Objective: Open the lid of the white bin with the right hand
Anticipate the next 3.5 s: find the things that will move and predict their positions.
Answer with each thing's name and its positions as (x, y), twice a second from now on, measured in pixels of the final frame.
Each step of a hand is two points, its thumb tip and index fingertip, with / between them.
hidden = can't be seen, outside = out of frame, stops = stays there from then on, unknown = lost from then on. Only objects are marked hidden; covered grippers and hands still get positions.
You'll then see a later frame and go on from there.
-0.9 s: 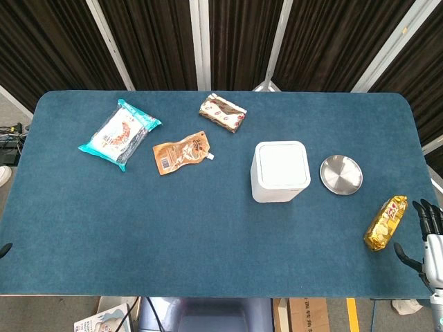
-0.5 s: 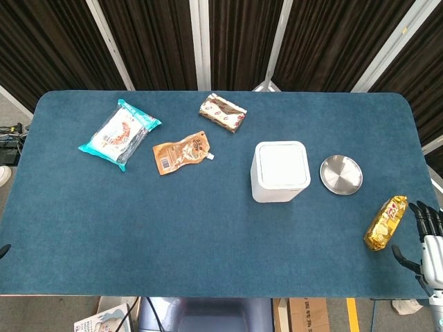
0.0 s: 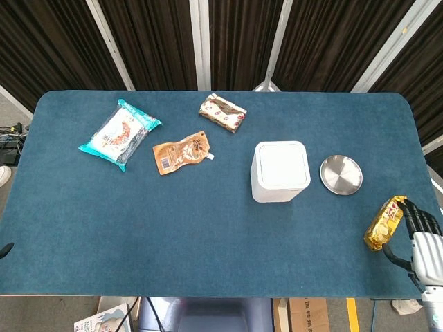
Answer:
white bin lid: (282, 165) (282, 165) (282, 165) (282, 165) (283, 165) (282, 162) (284, 146) (284, 142)
right robot hand: (384, 246)/(398, 202) (361, 216)/(359, 183) (328, 206)/(320, 177) (303, 201)/(291, 176) (299, 203)/(286, 179) (302, 198)/(290, 172) (337, 207)/(345, 164) (362, 238)/(370, 195)

